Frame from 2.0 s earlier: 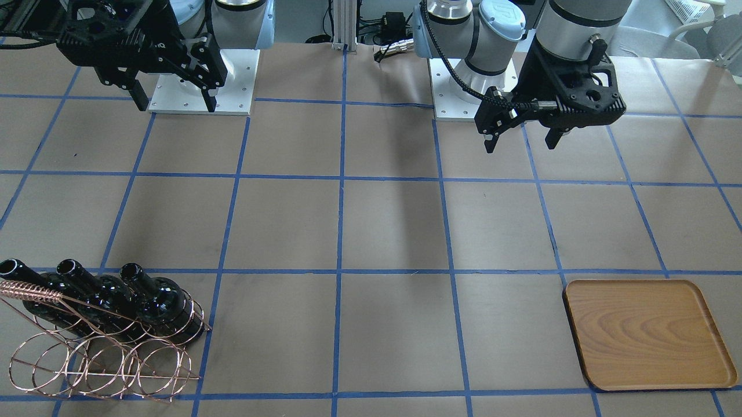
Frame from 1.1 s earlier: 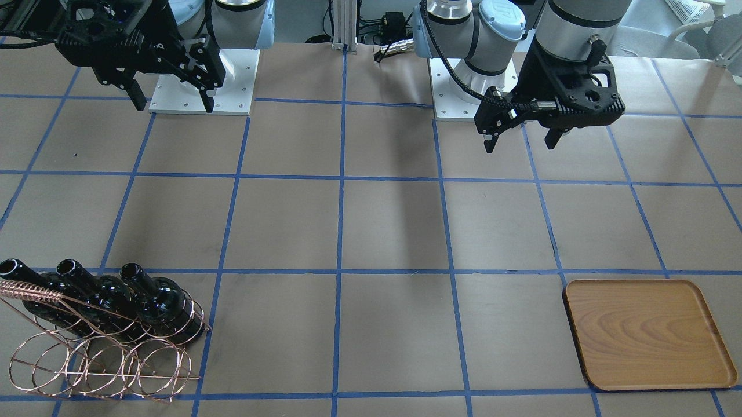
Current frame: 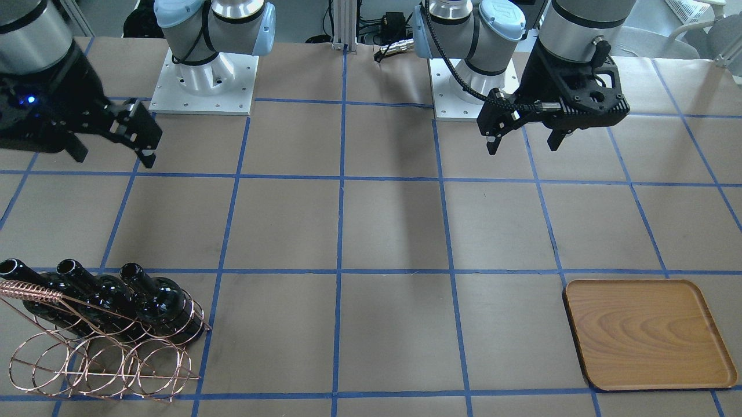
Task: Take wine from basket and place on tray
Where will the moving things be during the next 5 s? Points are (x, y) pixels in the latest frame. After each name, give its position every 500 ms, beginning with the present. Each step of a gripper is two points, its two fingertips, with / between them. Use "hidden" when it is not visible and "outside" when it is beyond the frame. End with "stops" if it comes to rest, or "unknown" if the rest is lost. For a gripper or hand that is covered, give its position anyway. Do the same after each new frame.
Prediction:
dark wine bottle: (104, 301) (104, 301) (104, 301) (104, 301) (104, 301) (104, 301) (126, 271) (158, 228) (200, 191) (271, 178) (330, 168)
robot's right gripper: (150, 159)/(86, 153) (98, 228)/(35, 225) (96, 263)/(36, 260) (94, 275)/(40, 271) (91, 277)/(58, 275) (86, 276)/(65, 274) (69, 247)/(46, 246) (81, 173)/(56, 171) (191, 151)/(169, 148) (281, 151)/(263, 147) (344, 131)/(328, 126)

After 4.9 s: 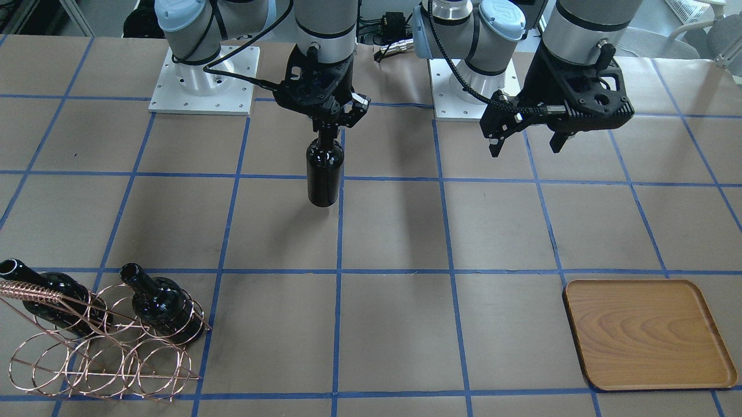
dark wine bottle: (325, 168) (349, 168) (374, 169) (387, 169) stops
robot's left gripper: (554, 145)/(497, 150) (553, 145)/(496, 150) (553, 145)/(496, 150) (551, 144)/(494, 149) (557, 143)/(500, 148) (578, 147)/(521, 150) (579, 146)/(521, 149) (577, 146)/(520, 149) (568, 151)/(511, 153) (500, 131)/(444, 130) (439, 116)/(388, 112)
robot's right gripper: (334, 135)/(317, 130) (367, 132)/(352, 127) (389, 136)/(374, 131) (401, 135)/(386, 130) (403, 132)/(388, 127) (403, 131)/(387, 126) (413, 132)/(370, 119) (372, 131)/(322, 121) (269, 123)/(212, 116) (217, 117)/(156, 114) (213, 117)/(151, 114)

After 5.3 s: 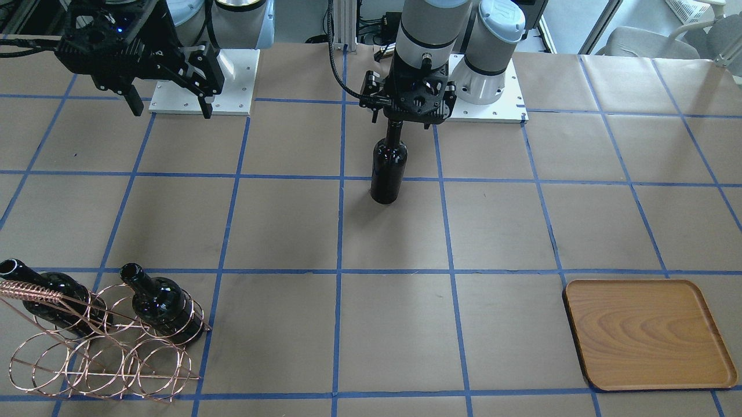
dark wine bottle: (388, 166) (388, 166) (388, 166) (387, 166) (403, 180) (427, 203) (461, 228) (556, 260) (601, 275) (646, 290) (682, 304)
robot's left gripper: (430, 115)/(384, 111) (426, 116)/(385, 112) (423, 116)/(388, 113) (413, 117)/(396, 115) (411, 119)/(396, 118) (420, 131)/(403, 130) (487, 173)/(468, 173) (592, 209)/(572, 208) (684, 234)/(664, 233) (726, 249)/(707, 249) (741, 260)/(723, 260)

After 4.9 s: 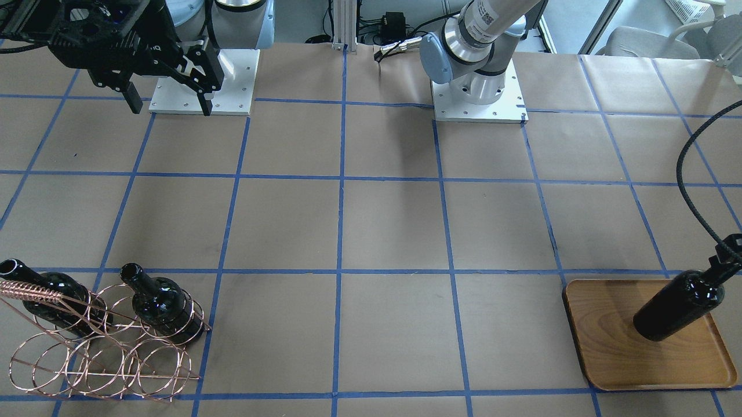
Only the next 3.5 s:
dark wine bottle: (682, 302) (685, 311) (689, 319) stops
robot's left gripper: (739, 257)/(721, 257) (739, 266)/(721, 266) outside/(719, 267) outside/(704, 252) (703, 192)/(640, 190) (587, 152)/(527, 152) (525, 142)/(466, 141) (528, 134)/(469, 134)

